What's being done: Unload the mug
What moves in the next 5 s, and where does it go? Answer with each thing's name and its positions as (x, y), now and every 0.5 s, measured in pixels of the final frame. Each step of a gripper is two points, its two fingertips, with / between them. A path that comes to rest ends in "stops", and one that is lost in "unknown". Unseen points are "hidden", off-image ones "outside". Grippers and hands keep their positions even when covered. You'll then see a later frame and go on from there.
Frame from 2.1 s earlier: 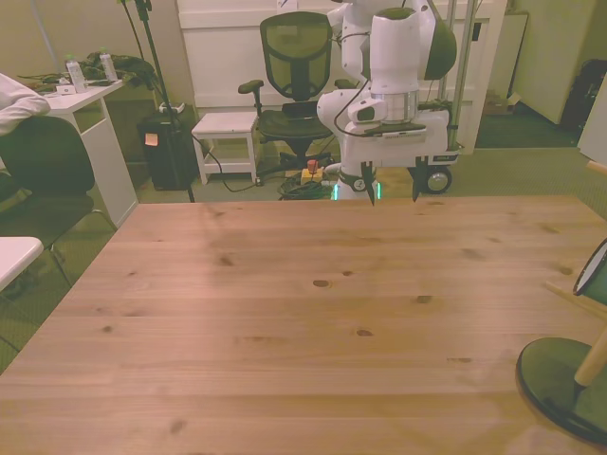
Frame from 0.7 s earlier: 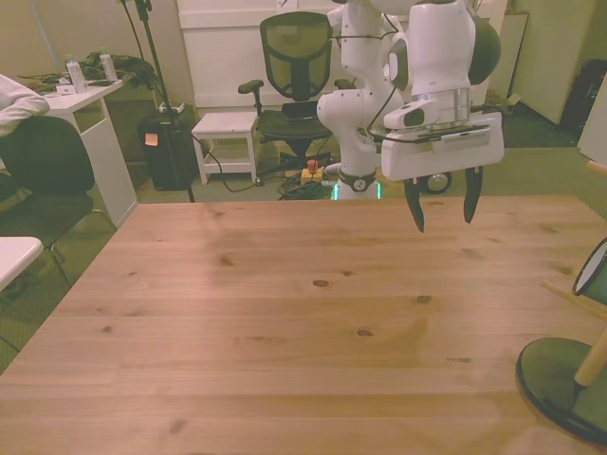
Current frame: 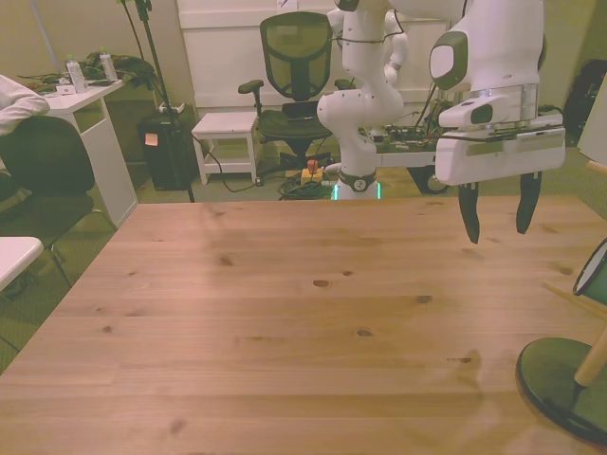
gripper: (477, 236)/(520, 228) (498, 236)/(542, 227) (503, 241)/(547, 233) (533, 254)/(572, 243) (559, 273)/(583, 257) (595, 270)/outside outside outside outside outside outside

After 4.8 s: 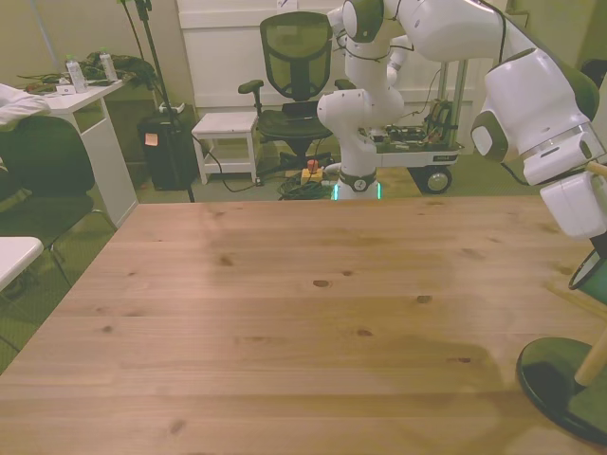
blue enamel mug: (595, 275) (594, 276) (596, 274) (596, 268) (600, 249) (603, 245) (604, 243) (572, 253) (503, 270) (466, 270) (450, 272)
gripper: outside outside outside outside outside outside outside (575, 258)/(575, 258) (511, 275)/(511, 275) (472, 271)/(472, 271) (460, 275)/(460, 275)

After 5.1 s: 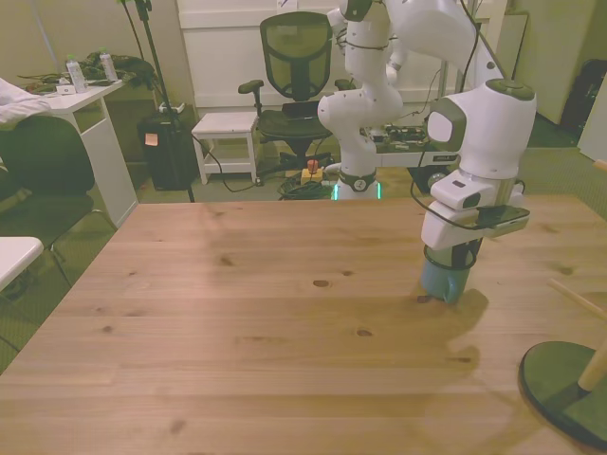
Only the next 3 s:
gripper: (460, 275)/(460, 275) (461, 276)/(461, 276) (455, 278)/(466, 274) (448, 280)/(473, 271) (451, 276)/(482, 265) (461, 243)/(490, 234) (447, 212)/(478, 205)

